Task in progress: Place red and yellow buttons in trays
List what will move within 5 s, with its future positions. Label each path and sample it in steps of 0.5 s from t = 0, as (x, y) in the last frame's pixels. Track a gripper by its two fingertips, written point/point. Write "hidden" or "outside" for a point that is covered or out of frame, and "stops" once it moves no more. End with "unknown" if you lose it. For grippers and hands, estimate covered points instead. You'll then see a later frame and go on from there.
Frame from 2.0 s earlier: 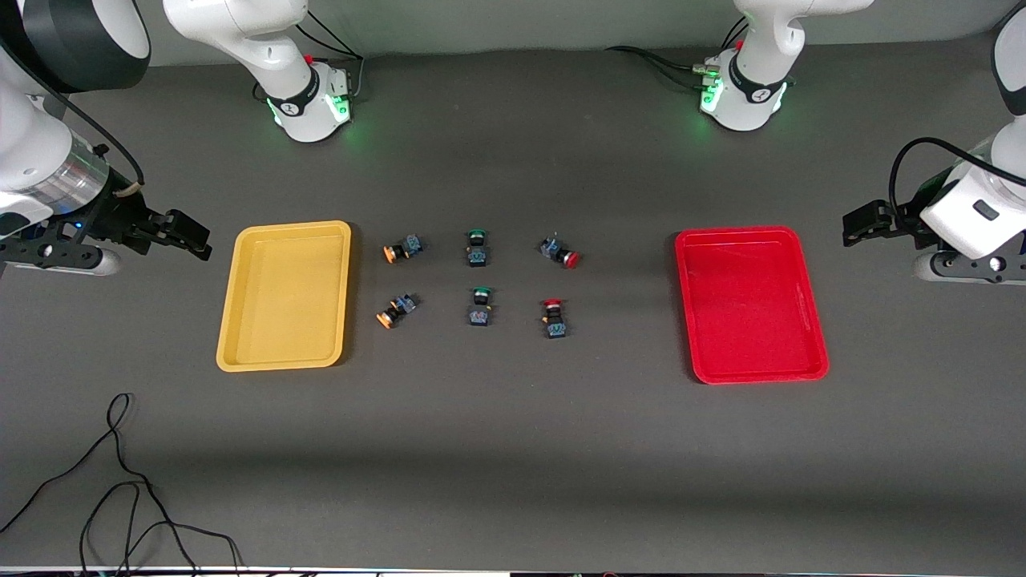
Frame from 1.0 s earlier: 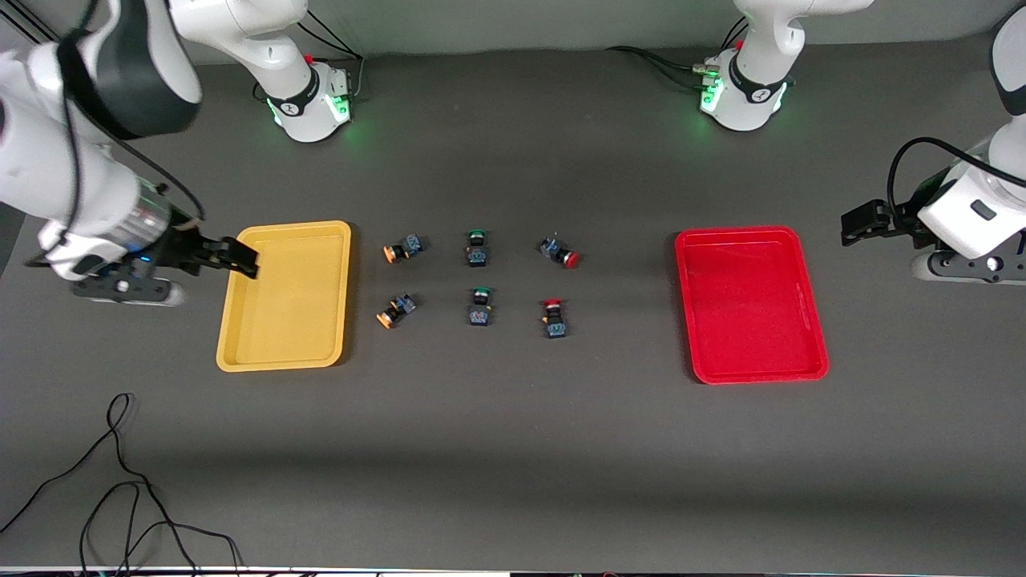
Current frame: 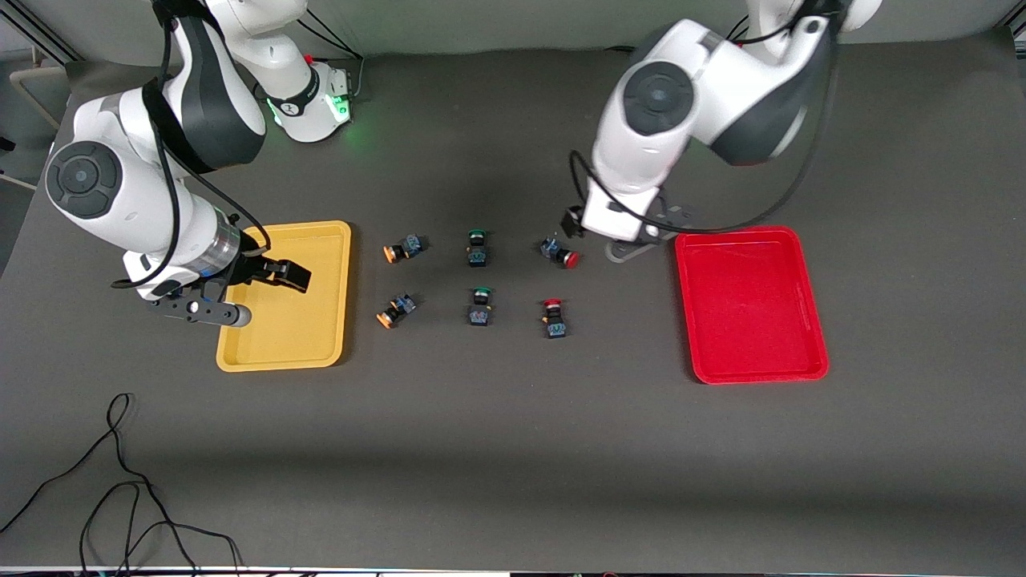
red push button: (559, 252) (559, 252) hidden hidden hidden hidden hidden hidden (717, 300) stops
robot's left gripper: (581, 233)/(628, 209) (551, 236)/(592, 211) (542, 257)/(577, 233) (545, 271)/(575, 250) (553, 266)/(565, 258) (592, 256)/(608, 249) (710, 267)/(728, 265) (716, 296)/(732, 294) (707, 311)/(723, 309) (721, 303)/(770, 298) (686, 302)/(738, 300)
robot's right gripper: (253, 280)/(304, 288) (283, 273)/(326, 294) (325, 261)/(362, 288) (355, 258)/(389, 285) (354, 259)/(389, 287) (355, 259)/(389, 287) (355, 258)/(389, 287) (367, 260)/(397, 290) (394, 244)/(420, 273) (391, 234)/(414, 263) (390, 234)/(413, 263)

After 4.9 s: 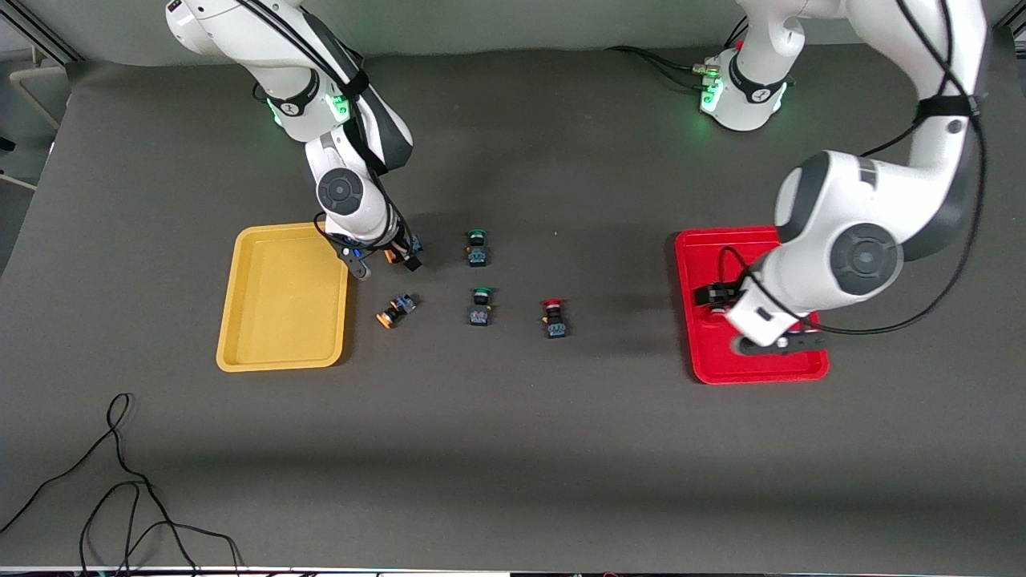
red push button: (553, 317) hidden hidden hidden hidden hidden (726, 329) (765, 329) (782, 325) stops
robot's left gripper: (707, 300)/(758, 295) (588, 309)/(638, 306) (531, 313)/(575, 308) (535, 320)/(575, 315) (545, 323)/(562, 321) (552, 308)/(571, 304) (661, 322)/(682, 318) (785, 329)/(804, 326) (765, 318)/(782, 317) (775, 311)/(821, 308) (827, 274)/(885, 274)
robot's right gripper: (390, 232)/(413, 262) (396, 242)/(411, 262) (398, 244)/(412, 263) (398, 245)/(412, 263) (398, 246)/(412, 264) (399, 246)/(413, 264) (404, 252)/(414, 265) (374, 255)/(384, 267) (399, 245)/(424, 273) (400, 249)/(423, 274) (401, 254)/(411, 266)

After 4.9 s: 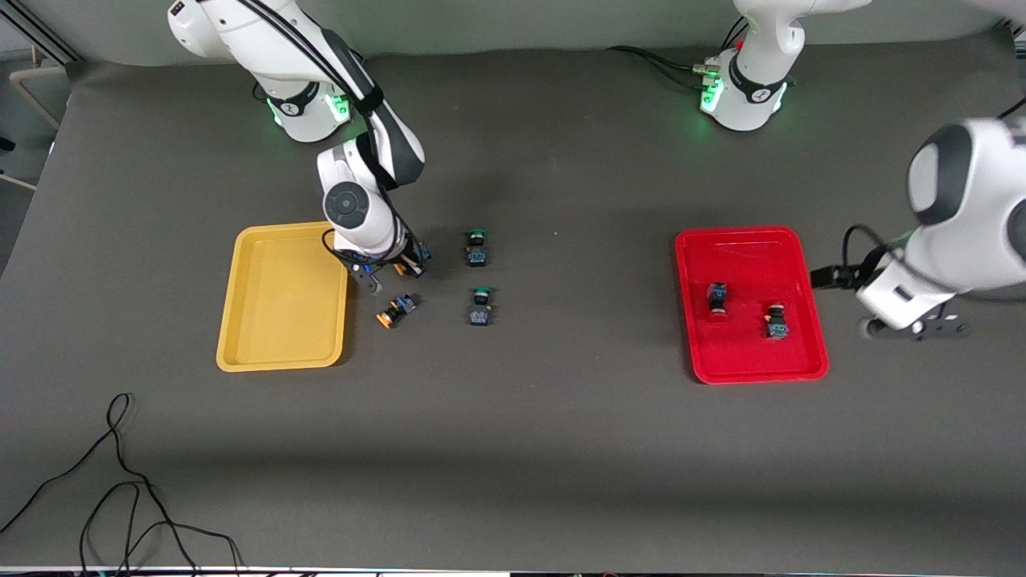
yellow push button: (412, 260) (345, 260) (282, 261) (288, 269) (289, 269) (289, 269) (289, 269) hidden (289, 269) stops
yellow push button: (396, 311) (396, 311) (396, 311) (396, 311) (396, 311) (396, 311) (383, 311) (334, 306) (316, 306) stops
robot's left gripper: (818, 286)/(874, 284) (845, 248)/(909, 248) (856, 244)/(922, 245) (851, 255)/(918, 258) (853, 250)/(920, 252) stops
robot's right gripper: (407, 257)/(418, 269) (336, 253)/(347, 266) (277, 259)/(289, 271) (278, 259)/(305, 286) (361, 274)/(387, 304) (383, 294)/(407, 322) (391, 306)/(400, 316) (316, 301)/(325, 311) (288, 295)/(307, 312) (230, 284)/(264, 309) (154, 258)/(201, 275)

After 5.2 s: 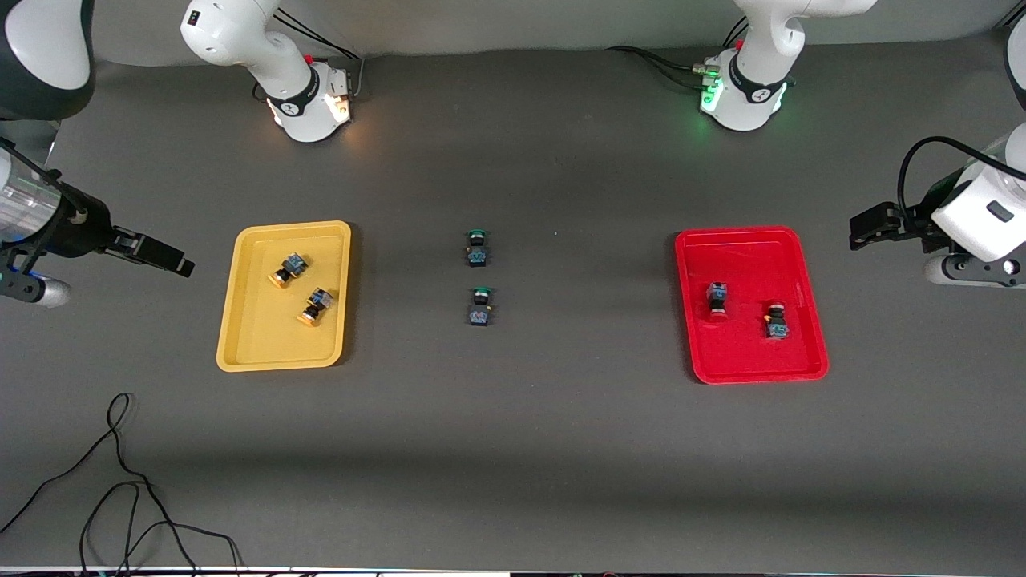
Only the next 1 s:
robot's right gripper: (141, 257)/(190, 270) (107, 260)/(158, 269) (105, 252)/(161, 256)

